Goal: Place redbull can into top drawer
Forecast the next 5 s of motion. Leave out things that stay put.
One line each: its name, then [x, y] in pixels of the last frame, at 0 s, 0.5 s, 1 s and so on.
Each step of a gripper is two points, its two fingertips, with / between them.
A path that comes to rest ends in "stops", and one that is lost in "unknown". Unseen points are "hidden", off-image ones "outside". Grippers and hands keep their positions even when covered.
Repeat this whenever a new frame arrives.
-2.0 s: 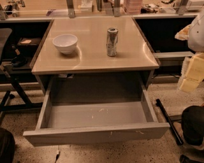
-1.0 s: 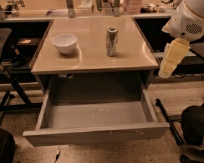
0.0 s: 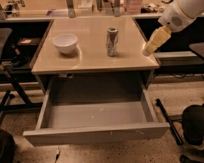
silver Red Bull can: [112, 42] [112, 42] [112, 42] [112, 42] [112, 42] [112, 42] [112, 42] [112, 42] [112, 42] [114, 40] [120, 35]
robot gripper: [145, 54]/[158, 21] [142, 50]/[157, 21] [136, 49]/[150, 24] [128, 50]/[141, 28] [126, 50]/[138, 30] [119, 51]/[131, 31] [111, 51]/[122, 33] [109, 52]/[118, 35] [108, 50]/[114, 38] [110, 46]/[113, 40] [116, 42]/[118, 35]

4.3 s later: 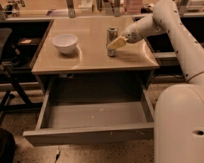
silver Red Bull can: [112, 42] [118, 37] [125, 30] [129, 29] [131, 36] [134, 43] [132, 53] [124, 69] [115, 80] [111, 85] [108, 91]
robot gripper: [108, 47]/[111, 41] [114, 44]/[117, 37] [120, 38]/[123, 31] [123, 37]/[126, 30] [124, 44]/[127, 36] [126, 50]/[129, 42] [125, 60]/[127, 52] [117, 74]/[119, 67] [108, 84]/[111, 78] [104, 89]/[107, 82] [101, 94]/[105, 89]

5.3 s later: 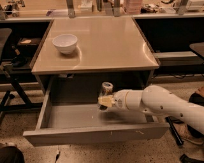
silver Red Bull can: [105, 96] [105, 97] [104, 98] [104, 99] stops
robot gripper: [98, 100]/[102, 95] [98, 101]/[103, 95] [98, 101]/[105, 96] [98, 102]/[106, 96] [98, 103]/[107, 97] [98, 103]/[107, 98] [98, 103]/[107, 98] [95, 108]/[113, 96] [90, 111]/[120, 94] [93, 110]/[127, 94] [108, 109]/[147, 92]

